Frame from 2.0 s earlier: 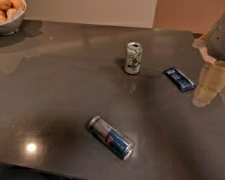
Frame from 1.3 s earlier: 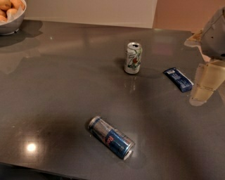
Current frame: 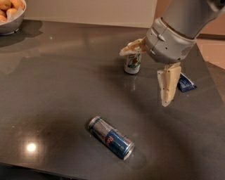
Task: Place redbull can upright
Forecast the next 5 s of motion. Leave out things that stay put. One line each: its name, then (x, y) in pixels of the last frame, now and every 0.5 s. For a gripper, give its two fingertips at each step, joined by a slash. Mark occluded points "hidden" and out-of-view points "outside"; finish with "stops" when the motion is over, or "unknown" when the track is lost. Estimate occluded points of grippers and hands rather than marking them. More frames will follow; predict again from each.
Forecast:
robot gripper with beige fingers: (120, 54)/(165, 105) (111, 67)/(169, 110) (105, 83)/(173, 115) (104, 89)/(172, 116) (99, 94)/(168, 115) (89, 114)/(158, 117) (83, 134)/(149, 118) (85, 147)/(147, 119) (88, 159)/(146, 120) (96, 159)/(141, 127) (103, 160)/(135, 134)

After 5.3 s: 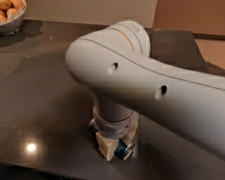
blue and silver Red Bull can: (111, 138) (111, 135) (109, 127) (108, 118) (114, 111) (119, 104) (121, 102) (121, 96) (118, 89) (125, 92) (135, 98)
robot gripper with beige fingers: (109, 160)/(131, 139) (108, 152)/(130, 136) (103, 142)/(127, 132) (99, 130)/(125, 127) (101, 121)/(127, 124) (102, 111)/(129, 120) (103, 108)/(129, 119) (101, 101)/(127, 115) (97, 92)/(123, 110) (104, 90)/(125, 112) (118, 92)/(130, 118)

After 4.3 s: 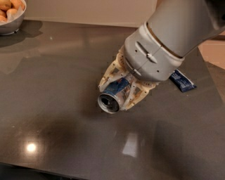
blue and silver Red Bull can: (122, 90) (131, 96) (135, 98) (134, 95) (132, 88) (130, 83) (127, 80) (126, 78) (125, 77) (125, 77) (126, 80)
robot gripper with beige fingers: (100, 90)/(123, 110) (114, 91)/(128, 116) (120, 91)/(129, 117) (121, 86)/(128, 113) (121, 77)/(126, 104) (121, 70)/(123, 96) (122, 65)/(118, 91) (123, 62)/(114, 85) (124, 61)/(112, 82) (126, 61)/(113, 79) (130, 64)/(116, 78)

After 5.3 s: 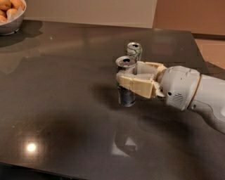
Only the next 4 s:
blue and silver Red Bull can: (127, 82) (117, 88) (109, 93) (103, 98) (98, 101) (93, 102) (89, 103) stops
robot gripper with beige fingers: (133, 66)/(117, 77) (124, 72)/(108, 83) (116, 78)/(101, 88) (110, 82)/(94, 94) (104, 85)/(88, 97) (99, 86)/(83, 99) (94, 88)/(78, 102) (94, 87)/(77, 102) (94, 86)/(76, 103)

